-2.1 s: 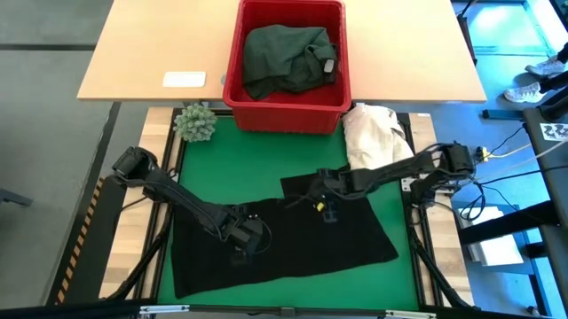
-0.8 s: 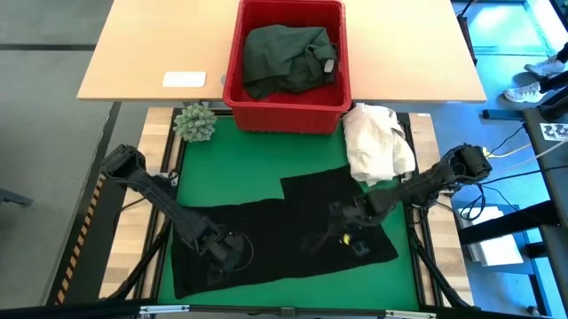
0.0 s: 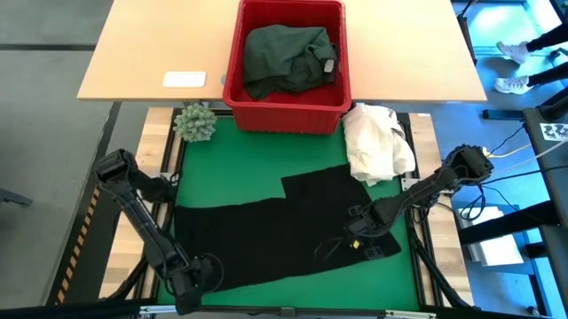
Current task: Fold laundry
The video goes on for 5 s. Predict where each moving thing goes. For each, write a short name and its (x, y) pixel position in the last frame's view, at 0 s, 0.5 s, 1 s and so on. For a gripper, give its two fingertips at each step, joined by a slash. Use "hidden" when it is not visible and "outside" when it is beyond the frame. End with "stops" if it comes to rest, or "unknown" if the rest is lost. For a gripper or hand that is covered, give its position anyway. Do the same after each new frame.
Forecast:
left gripper: (204, 276)/(187, 289) (198, 283)/(193, 287) (197, 283)/(194, 286) (202, 279)/(193, 286) (211, 269)/(195, 283) (225, 253)/(211, 270) (244, 231)/(233, 249) (269, 199)/(263, 218) (271, 170)/(266, 190) (260, 180)/(254, 200) (248, 196)/(244, 209)
right gripper: (353, 234)/(362, 245) (356, 235)/(359, 239) (356, 230)/(359, 233) (360, 229)/(364, 236) (355, 225)/(362, 238) (343, 222)/(352, 238) (331, 207)/(339, 225) (318, 174)/(320, 193) (317, 162)/(317, 181) (322, 166)/(322, 186) (324, 167)/(324, 187)

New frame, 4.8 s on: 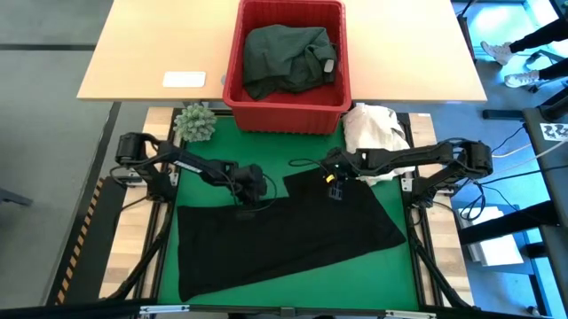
left gripper: (251, 191)/(246, 209) (244, 205)/(242, 209) (255, 197)/(254, 202) (267, 190)/(265, 195) (269, 189)/(267, 193) (269, 189)/(267, 194) (269, 190)/(267, 194) (269, 190)/(267, 195) (272, 184)/(271, 192) (278, 175)/(277, 188) (280, 173)/(279, 186)
right gripper: (324, 167)/(324, 187) (324, 167)/(324, 187) (320, 168)/(320, 187) (316, 168)/(316, 188) (314, 170)/(314, 186) (313, 171)/(313, 184) (312, 173)/(312, 181) (312, 173)/(312, 179) (310, 173)/(310, 179) (306, 173)/(306, 179) (305, 173)/(305, 178)

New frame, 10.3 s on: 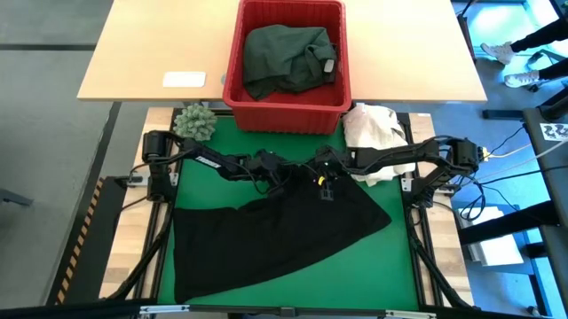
left gripper: (279, 174)/(279, 178) (275, 171)/(275, 175) (271, 168)/(271, 172) (269, 166)/(269, 171) (270, 166)/(270, 171) (270, 166)/(270, 171) (270, 166)/(270, 171) (270, 166)/(270, 171) (272, 164)/(273, 172) (274, 163)/(275, 173) (274, 164)/(275, 178)
right gripper: (313, 172)/(313, 180) (313, 169)/(313, 175) (312, 165)/(312, 170) (311, 164)/(311, 168) stops

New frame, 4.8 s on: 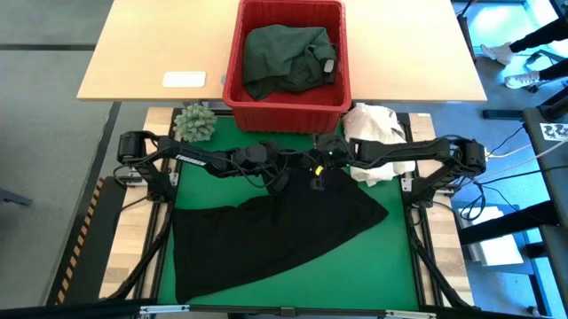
left gripper: (273, 162)/(275, 175) (275, 166)/(276, 182) (275, 179)/(273, 197) (271, 192)/(268, 210) (270, 193)/(267, 211) (269, 195)/(266, 212) (269, 195)/(265, 213) (270, 194)/(267, 211) (269, 186)/(268, 204) (265, 175)/(267, 192) (261, 164)/(266, 180)
right gripper: (310, 161)/(310, 168) (314, 159)/(314, 173) (319, 160)/(320, 177) (320, 163)/(321, 179) (321, 164)/(323, 178) (323, 166)/(324, 177) (324, 168)/(325, 174) (328, 164)/(329, 168) (328, 158)/(329, 163) (324, 156)/(325, 160) (319, 153)/(320, 158)

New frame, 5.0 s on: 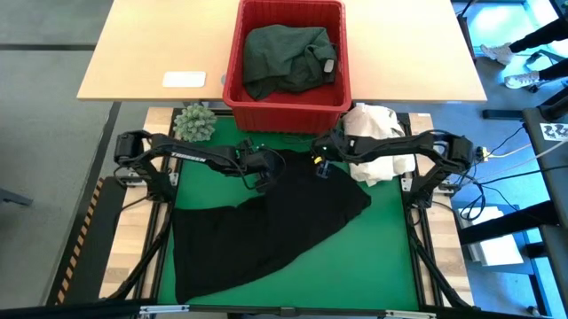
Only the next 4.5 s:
left gripper: (261, 163)/(266, 179) (263, 162)/(268, 178) (265, 161)/(270, 177) (259, 184)/(256, 202) (241, 209)/(236, 220) (230, 215)/(227, 220) (234, 214)/(229, 224) (240, 220)/(230, 235) (241, 232)/(230, 248) (242, 238)/(230, 255)
right gripper: (319, 153)/(319, 158) (319, 151)/(320, 157) (323, 150)/(324, 162) (333, 172)/(335, 189) (345, 199)/(348, 209) (359, 211)/(360, 215) (361, 209)/(364, 219) (348, 196)/(351, 210) (330, 176)/(332, 193) (319, 165)/(320, 183)

